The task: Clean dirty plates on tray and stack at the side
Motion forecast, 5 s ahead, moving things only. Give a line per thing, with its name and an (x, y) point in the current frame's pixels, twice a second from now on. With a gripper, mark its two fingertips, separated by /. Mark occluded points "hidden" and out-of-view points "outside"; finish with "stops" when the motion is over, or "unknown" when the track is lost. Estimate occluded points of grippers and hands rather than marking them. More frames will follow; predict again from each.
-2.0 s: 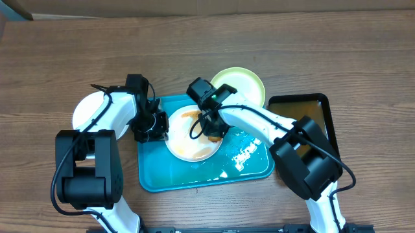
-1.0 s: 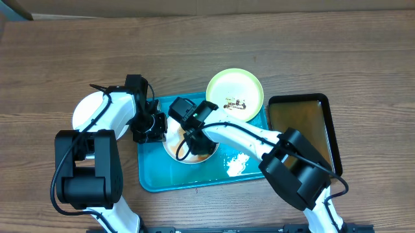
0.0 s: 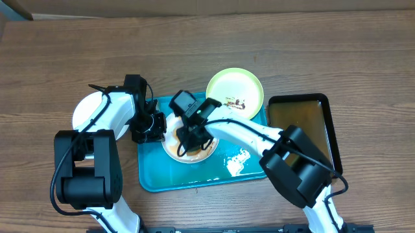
white plate with sauce stains: (190, 135) (191, 134) (191, 133) (182, 126) (169, 118) (170, 120) (171, 113) (173, 105) (175, 100) (182, 105) (177, 105)
orange and green sponge: (192, 144) (203, 142) (208, 132) (235, 112) (285, 114) (290, 126) (293, 128) (295, 129) (297, 130) (297, 142) (297, 141)
robot's left gripper: (162, 140)/(162, 140) (163, 139)/(163, 139) (162, 139)/(162, 139) (148, 125)/(148, 125) (142, 120)/(142, 120) (143, 113)/(143, 113) (147, 103)/(147, 103) (159, 99)/(159, 99) (157, 100)/(157, 100) (164, 104)/(164, 104) (159, 102)/(160, 102)
robot's right gripper: (193, 144)/(193, 144) (217, 127)/(217, 127) (209, 126)/(209, 126) (241, 100)/(241, 100) (293, 114)/(293, 114) (294, 123)/(294, 123) (296, 122)/(296, 122) (296, 127)/(296, 127) (302, 124)/(302, 124) (299, 138)/(300, 138) (299, 136)/(299, 137)

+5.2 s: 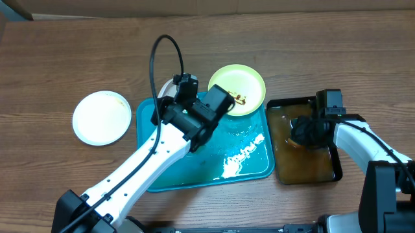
white plate with sauce stains: (174, 104) (148, 113) (110, 109) (103, 117) stops
yellow-green plate: (237, 90) (237, 90) (237, 90) (237, 90) (237, 90) (237, 90) (237, 90) (237, 90) (237, 90) (229, 112) (221, 136)
robot's left gripper: (156, 102)/(156, 102) (115, 112)/(115, 112) (61, 117)/(61, 117) (61, 129)/(78, 116) (133, 87)/(153, 81) (197, 83)/(218, 86) (191, 103)/(210, 105) (196, 98)/(216, 99) (199, 100)/(218, 100) (198, 120)/(199, 120) (190, 133)/(193, 133)

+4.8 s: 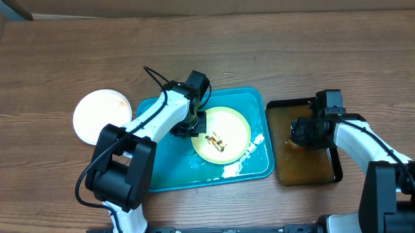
yellow-green plate: (221, 135) (220, 137) (221, 131) (222, 128) (219, 129) (215, 130) (211, 131) (213, 130) (215, 129) (215, 126) (215, 125)
orange and green sponge: (297, 142) (301, 140) (300, 148) (300, 151) (300, 150) (300, 147) (300, 144) (299, 142) (298, 140) (296, 127) (279, 123)
robot's left gripper: (190, 134)/(192, 134) (191, 130)/(194, 130) (188, 122)/(207, 122) (198, 100)/(215, 103) (200, 115)/(200, 115) (176, 137)/(189, 135) (184, 108)/(199, 108) (188, 103)/(199, 104) (189, 120)/(191, 120) (186, 129)/(186, 129) (187, 130)/(187, 130)
robot's right gripper: (299, 139)/(299, 139) (303, 136)/(304, 136) (303, 147)/(303, 147) (302, 148)/(303, 148) (302, 148)/(303, 148) (302, 147)/(302, 147) (301, 140)/(302, 140) (301, 137)/(301, 137) (301, 138)/(301, 138) (301, 139)/(301, 140) (272, 118)/(272, 118)

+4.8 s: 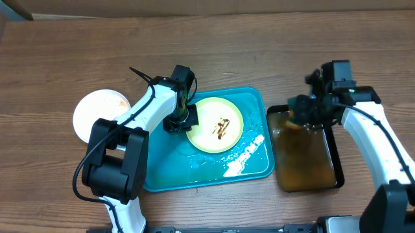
orange and green sponge: (294, 119) (257, 128) (219, 137) (224, 132) (227, 128) (230, 125) (237, 120) (218, 140) (226, 133) (233, 126) (227, 126)
robot's right gripper: (293, 116)/(293, 116) (242, 119)/(242, 119) (220, 133)/(220, 133) (229, 127)/(229, 127) (236, 123)/(236, 123) (225, 113)/(226, 113) (238, 118)/(239, 118) (218, 140)/(218, 140) (242, 114)/(242, 114) (239, 127)/(239, 127) (227, 127)/(228, 127)

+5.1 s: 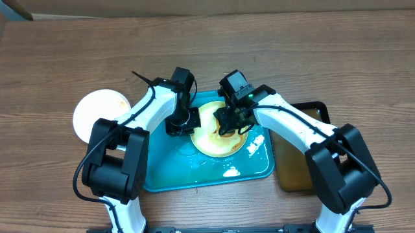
yellow-green plate: (219, 129) (219, 129) (219, 129) (219, 128) (218, 127) (214, 127) (211, 127) (189, 109) (182, 98) (194, 110) (198, 113)
orange and green sponge: (226, 127) (220, 130) (216, 133) (226, 129) (246, 126) (267, 126) (288, 126) (300, 133) (294, 138) (293, 141) (293, 142)
robot's left gripper: (190, 134)/(190, 134) (190, 134)/(190, 134) (190, 134)/(190, 134) (191, 134)/(191, 134) (193, 134)/(193, 134) (191, 136)/(191, 136) (184, 133)/(184, 133) (161, 111)/(161, 111) (158, 100)/(158, 100) (188, 93)/(188, 93) (189, 91)/(189, 91)
robot's right gripper: (227, 125)/(227, 125) (218, 127)/(218, 127) (216, 133)/(216, 133) (224, 129)/(224, 129) (248, 126)/(248, 126) (263, 121)/(263, 121) (292, 122)/(292, 122) (304, 130)/(304, 130) (297, 135)/(297, 135) (297, 139)/(297, 139) (297, 139)/(297, 139)

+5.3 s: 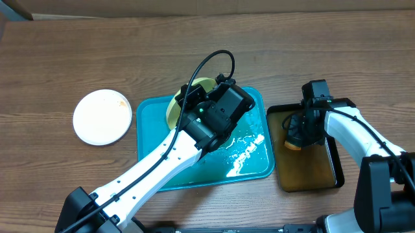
yellow-green plate: (193, 107) (189, 103) (190, 102) (190, 103) (190, 104) (190, 105) (191, 104) (192, 104) (184, 104) (139, 104) (110, 106)
orange and green sponge: (293, 142) (293, 139) (291, 131) (292, 130) (291, 138) (289, 129) (291, 134) (292, 137) (293, 132) stops
black tray of brown water: (305, 147) (305, 147) (305, 145) (305, 146) (305, 143) (302, 134) stops
robot's left gripper: (183, 87)/(183, 87) (179, 85)/(179, 85) (178, 86)/(178, 86) (178, 86)/(179, 86) (179, 87)/(179, 87) (179, 87)/(179, 87) (179, 87)/(179, 88) (179, 88)/(179, 88) (167, 91)/(167, 91) (103, 99)/(104, 99) (69, 117)/(69, 117)
robot's right gripper: (297, 139)/(297, 139) (295, 133)/(296, 133) (293, 131)/(293, 131) (297, 124)/(297, 124) (293, 133)/(293, 133) (292, 128)/(292, 129) (296, 126)/(296, 126) (286, 131)/(299, 133) (292, 106)/(311, 110) (293, 116)/(311, 119) (292, 117)/(311, 120)

